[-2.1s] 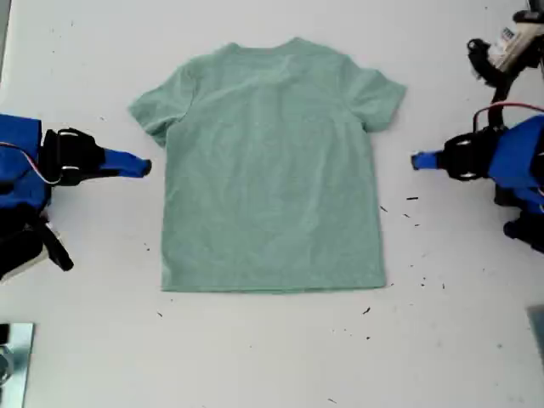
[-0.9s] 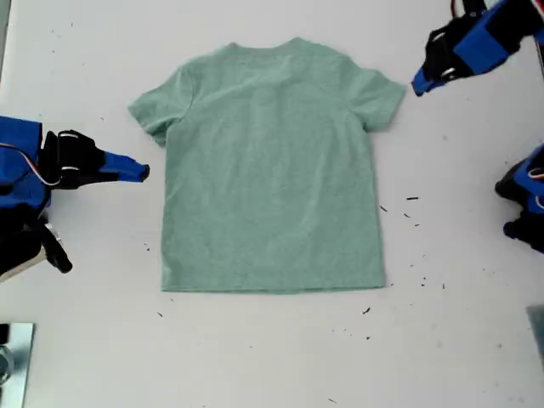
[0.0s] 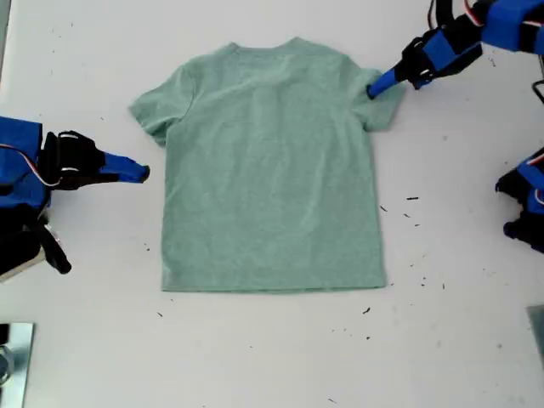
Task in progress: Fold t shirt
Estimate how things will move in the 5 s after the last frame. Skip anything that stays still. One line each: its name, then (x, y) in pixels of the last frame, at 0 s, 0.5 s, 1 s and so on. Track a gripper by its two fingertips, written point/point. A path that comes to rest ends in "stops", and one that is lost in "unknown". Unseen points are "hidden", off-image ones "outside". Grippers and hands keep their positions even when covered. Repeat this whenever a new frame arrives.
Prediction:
green t-shirt: (270, 163) (293, 158) (284, 163) stops
robot's left gripper: (139, 180)/(140, 180) (139, 182)/(140, 182) (139, 182)/(140, 182) (139, 182)/(140, 182) (139, 182)/(140, 182) (137, 179)/(137, 179) (144, 69)/(144, 69) (147, 33)/(175, 41) (165, 74)/(195, 83) (174, 94)/(201, 101) (165, 52)/(195, 58)
robot's right gripper: (418, 69)/(382, 74) (427, 77)/(425, 77) (354, 40)/(353, 40) (296, 94)/(274, 97) (370, 97)/(360, 99) (443, 161)/(440, 161) (442, 160)/(439, 160) (435, 154)/(432, 154) stops

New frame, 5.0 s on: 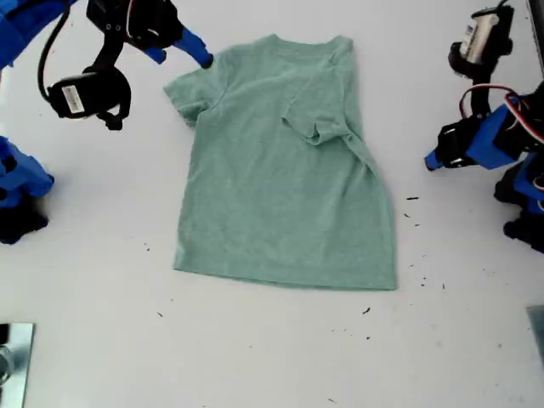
green t-shirt: (280, 165) (272, 160) (263, 155) (259, 152) (268, 156) (261, 157) (261, 157) (261, 157) (261, 157) (262, 157) (267, 158)
robot's left gripper: (165, 52)/(195, 58) (160, 73)/(187, 78) (159, 83)/(161, 83) (177, 51)/(177, 51) (253, 109)/(273, 120) (189, 92)/(189, 92) (140, 180)/(140, 180) (142, 177)/(142, 177) (142, 178)/(143, 178) stops
robot's right gripper: (436, 151)/(433, 151) (437, 151)/(434, 151) (438, 151)/(434, 152) (437, 151)/(434, 152) (436, 152)/(433, 152) (437, 152)/(434, 152) (438, 156)/(435, 156) (377, 162)/(365, 166) (376, 173)/(339, 190) (377, 198)/(353, 207) (371, 198)/(370, 199)

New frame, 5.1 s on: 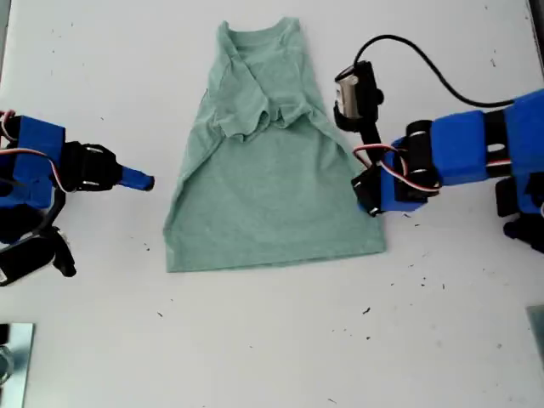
green t-shirt: (268, 158) (278, 164) (272, 161) (272, 161) (272, 161) (272, 161) (272, 161) (272, 161) (268, 161) stops
robot's left gripper: (142, 182)/(143, 182) (142, 185)/(142, 185) (141, 185)/(142, 185) (142, 184)/(142, 184) (135, 188)/(135, 188) (156, 235)/(156, 235) (163, 241)/(197, 251) (167, 235)/(198, 241) (184, 235)/(185, 235) (173, 214)/(174, 214) (272, 232)/(275, 233)
robot's right gripper: (371, 197)/(370, 197) (361, 190)/(360, 191) (304, 205)/(282, 213) (369, 171)/(352, 177) (429, 168)/(426, 169) (428, 164)/(425, 165) (427, 164)/(424, 165) (425, 165)/(422, 166) stops

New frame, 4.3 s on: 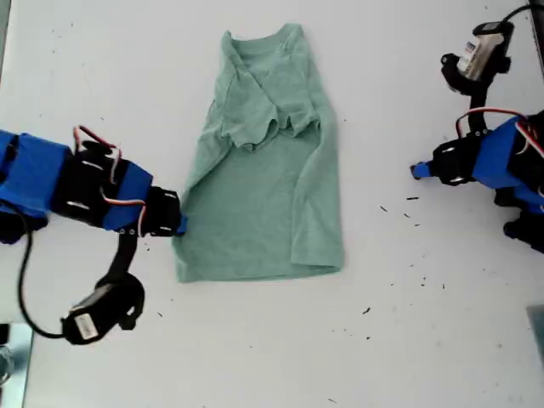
green t-shirt: (264, 161) (266, 161) (269, 160) (271, 159) (271, 159) (271, 159) (271, 159) (271, 159) (269, 164) (262, 185) (260, 166)
robot's left gripper: (174, 231)/(175, 231) (233, 219)/(233, 219) (274, 235)/(293, 242) (178, 202)/(178, 202) (131, 211)/(131, 211) (156, 215)/(157, 215) (206, 259)/(235, 277) (205, 260)/(234, 276) (223, 254)/(227, 255) (231, 286)/(231, 287) (226, 261)/(227, 261)
robot's right gripper: (425, 166)/(422, 167) (423, 167)/(421, 168) (423, 167)/(421, 168) (423, 167)/(421, 168) (424, 168)/(421, 168) (402, 180)/(398, 181) (335, 218)/(295, 238) (324, 233)/(289, 252) (315, 248)/(310, 250) (309, 260)/(307, 261) (301, 212)/(298, 214)

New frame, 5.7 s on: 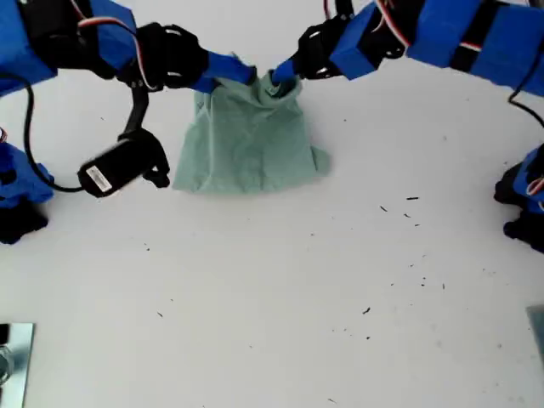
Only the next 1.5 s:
robot's left gripper: (216, 83)/(240, 80) (151, 67)/(165, 59) (141, 157)/(142, 156) (142, 173)/(144, 172)
robot's right gripper: (293, 55)/(275, 57) (377, 53)/(366, 52) (431, 145)/(429, 144) (427, 150)/(423, 151)

